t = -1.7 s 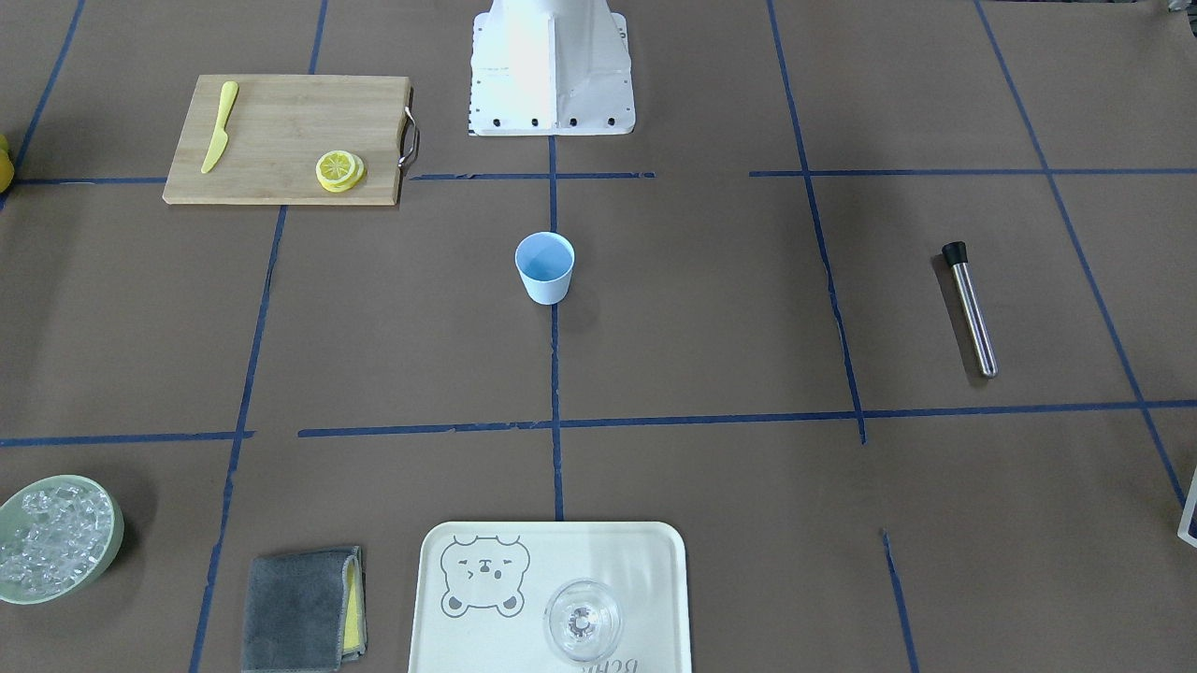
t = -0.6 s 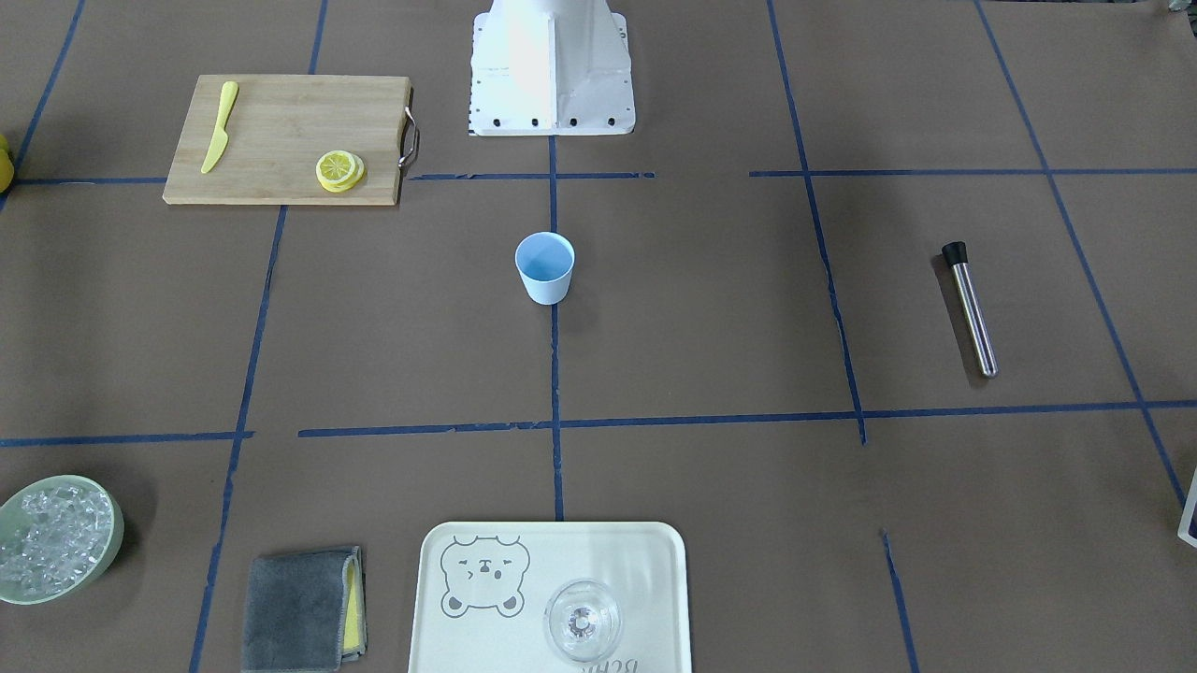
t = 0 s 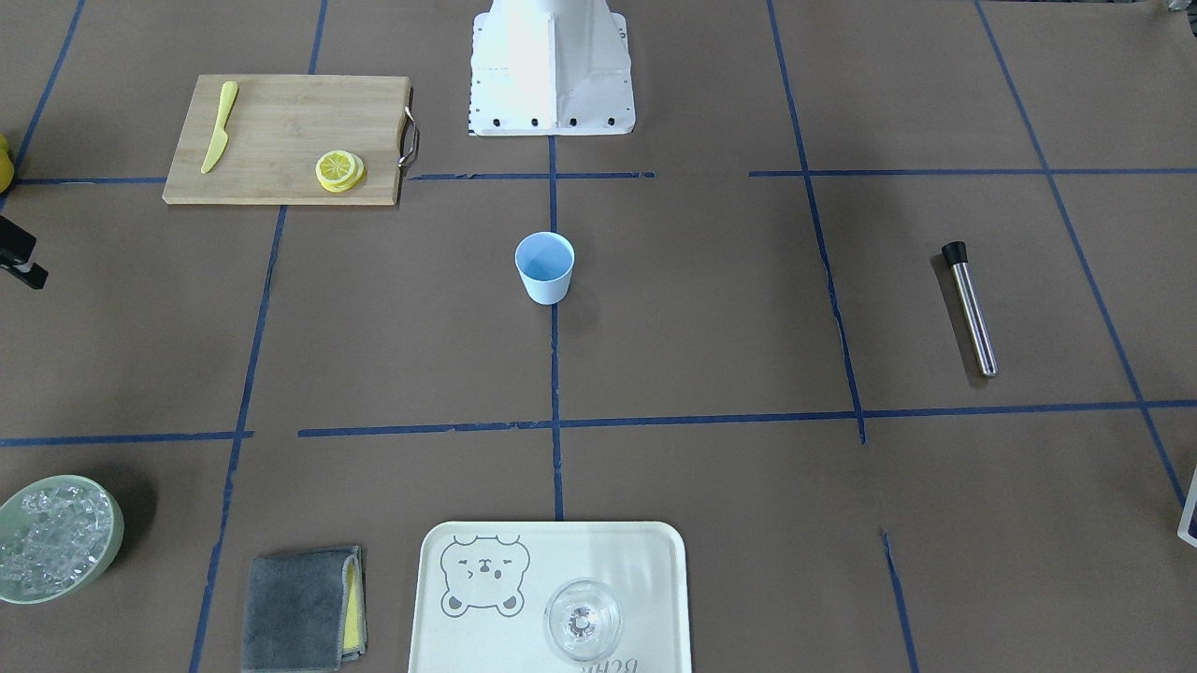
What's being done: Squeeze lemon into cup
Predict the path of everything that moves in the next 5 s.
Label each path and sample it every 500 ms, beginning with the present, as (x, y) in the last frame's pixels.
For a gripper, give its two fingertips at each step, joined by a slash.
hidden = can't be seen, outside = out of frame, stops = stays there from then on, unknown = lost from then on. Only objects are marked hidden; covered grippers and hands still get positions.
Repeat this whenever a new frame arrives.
robot's right gripper: (37, 282)/outside (168, 254)/(96, 257) (280, 189)/(215, 191) (340, 162)/(279, 162) (365, 167)/(306, 167) stops

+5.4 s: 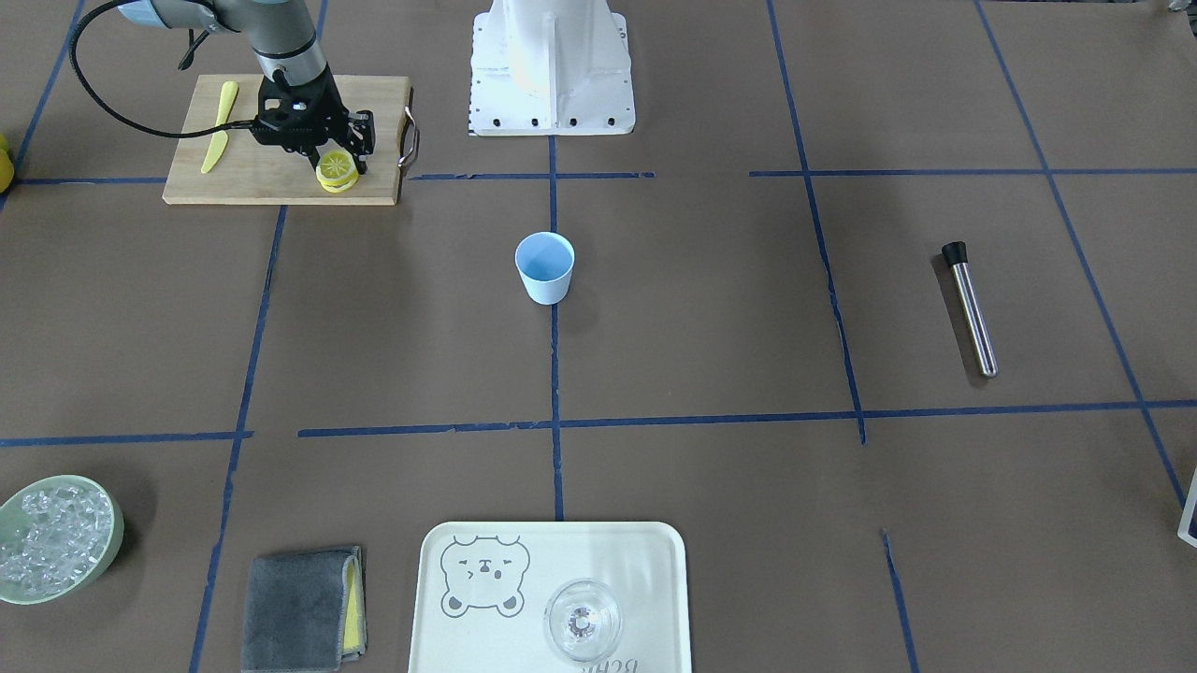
lemon slice: (335, 164) (333, 162) (330, 158) (326, 153) (335, 152) (372, 159) (412, 173) (458, 199) (505, 225) (541, 247) (542, 258)
lemon rind ring: (339, 176) (339, 177) (331, 178) (318, 179) stops
robot's right gripper: (361, 171)/(319, 170) (359, 171)/(324, 170) (354, 169)/(322, 168) (351, 162)/(314, 161) (349, 161)/(311, 161) (371, 170)/(333, 168) (469, 186)/(427, 184) (553, 232)/(512, 228) (565, 250)/(523, 245) (564, 252)/(521, 246) (575, 248)/(512, 239)

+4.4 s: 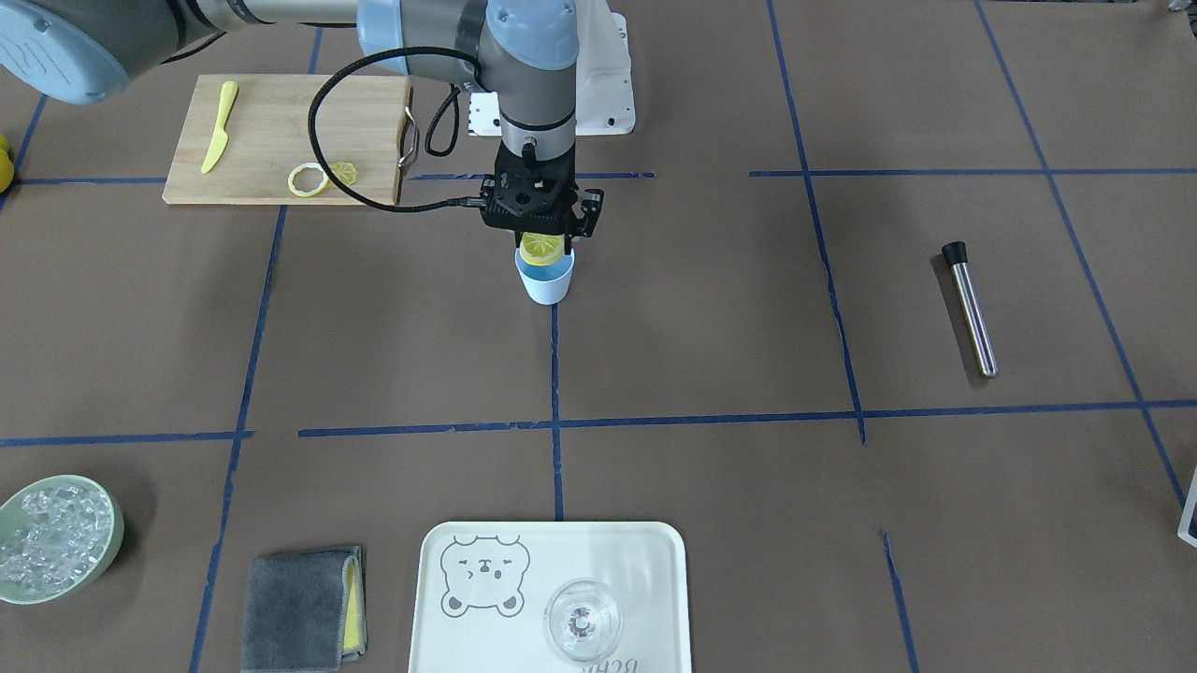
lemon slice: (541, 245) (542, 255) (543, 265) stops
robot's left gripper: outside outside outside outside/(1192, 238) outside/(1132, 254) (1126, 295)/(1058, 297) (1066, 322)/(1006, 322) (1022, 321)/(964, 320) (1012, 324)/(956, 322) (1004, 325)/(954, 324) (994, 325)/(952, 324)
robot's right gripper: (563, 253)/(521, 247) (572, 249)/(516, 241) (535, 259)/(466, 251) (399, 281)/(319, 283) (221, 301)/(129, 313) (36, 300)/outside (2, 295)/outside stops

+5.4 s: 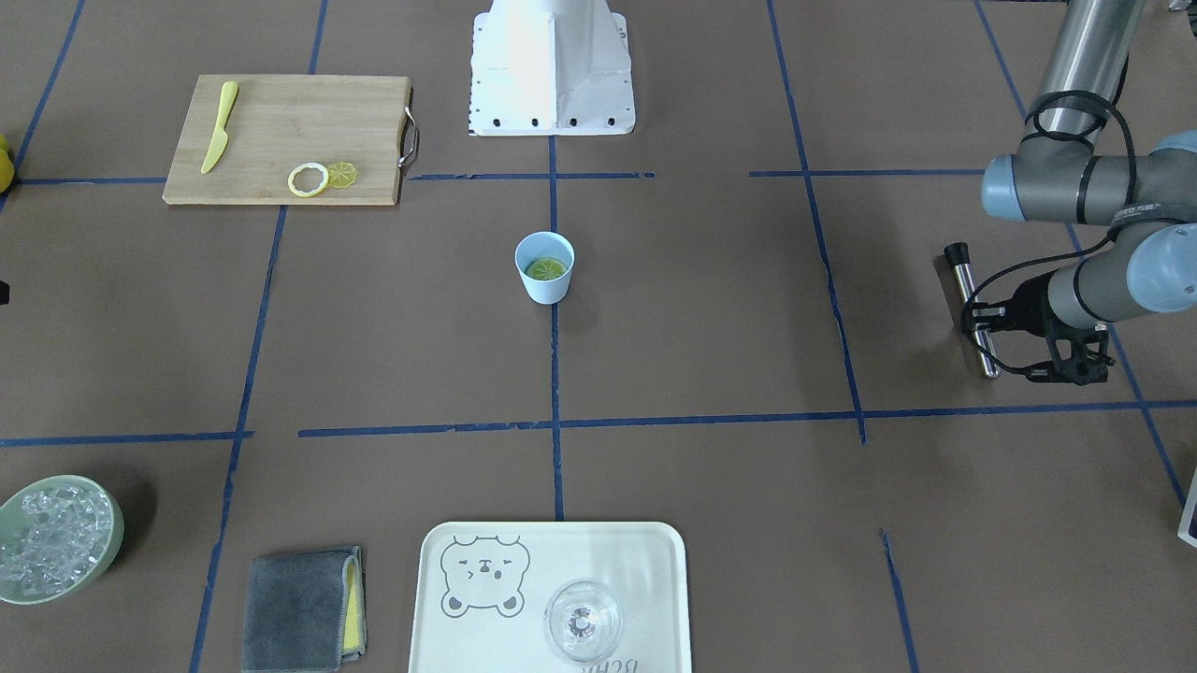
steel muddler with black tip: (973, 310) (976, 302) (920, 293) (856, 285) (789, 269) (718, 240) (648, 213) (595, 208) (559, 211) (552, 225) (550, 240)
robot's left gripper: (982, 326)/(965, 326) (985, 320)/(966, 318) (1006, 315)/(982, 312) (917, 305)/(892, 299) (784, 290)/(760, 280) (704, 259)/(681, 242) (652, 231)/(630, 210) (588, 219)/(567, 202) (561, 218)/(541, 203) (557, 236)/(538, 221) (557, 251)/(539, 236)
robot's right gripper: outside (0, 296)/outside (1, 294)/outside (2, 286)/outside outside outside outside outside stops

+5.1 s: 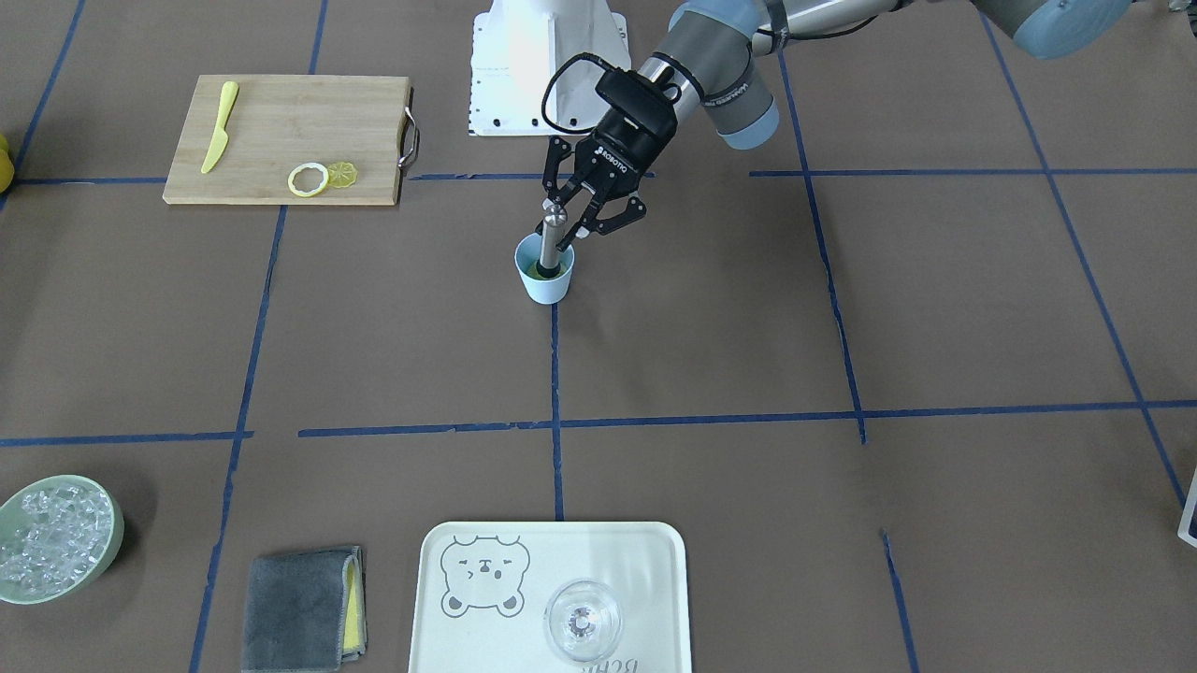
steel muddler with black tip: (550, 243) (543, 245) (565, 246) (592, 248) (623, 250) (675, 253) (772, 253) (870, 254) (915, 266) (945, 278) (940, 285)
robot's left gripper: (555, 253)/(537, 239) (546, 256)/(528, 243) (540, 235)/(522, 220) (561, 226)/(541, 209) (631, 273)/(610, 257) (677, 269)/(657, 260) (778, 268)/(758, 268) (878, 270)/(857, 271) (959, 281)/(938, 281) (958, 297)/(938, 299) (953, 304)/(933, 306)

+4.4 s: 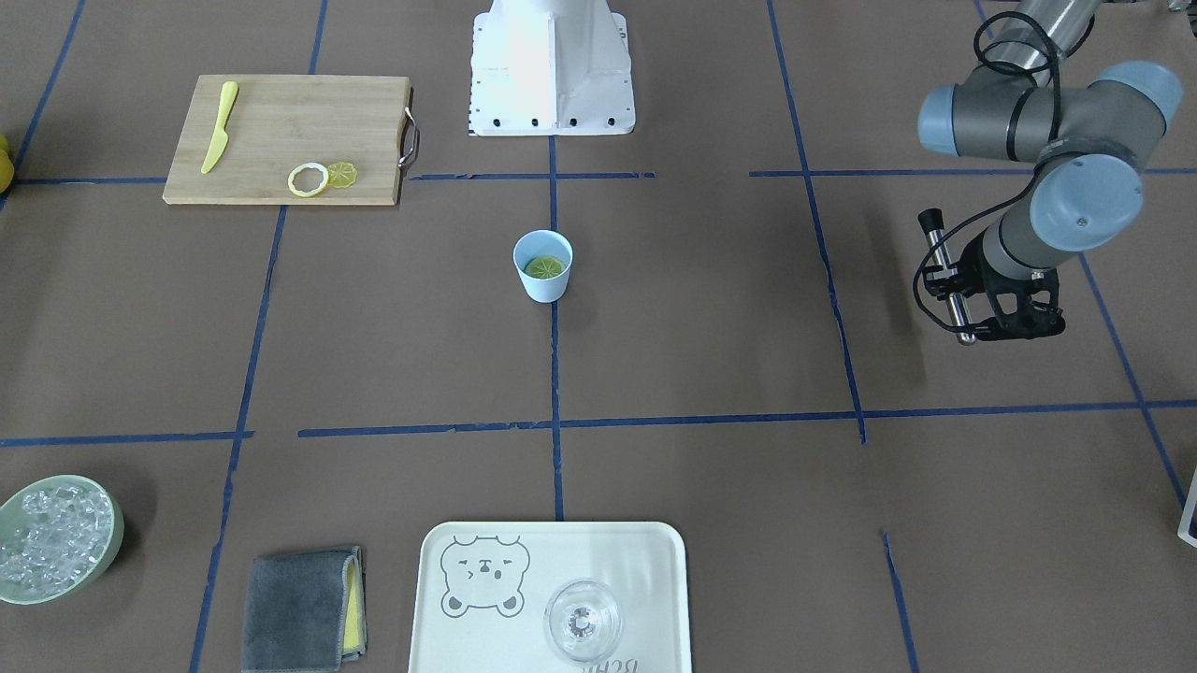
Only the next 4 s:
steel muddler with black tip: (946, 277) (941, 283) (936, 290) stops
robot's left gripper: (961, 291)/(941, 293) (953, 303)/(933, 305) (974, 304)/(922, 308) (1092, 322)/(1019, 321) outside outside outside outside outside

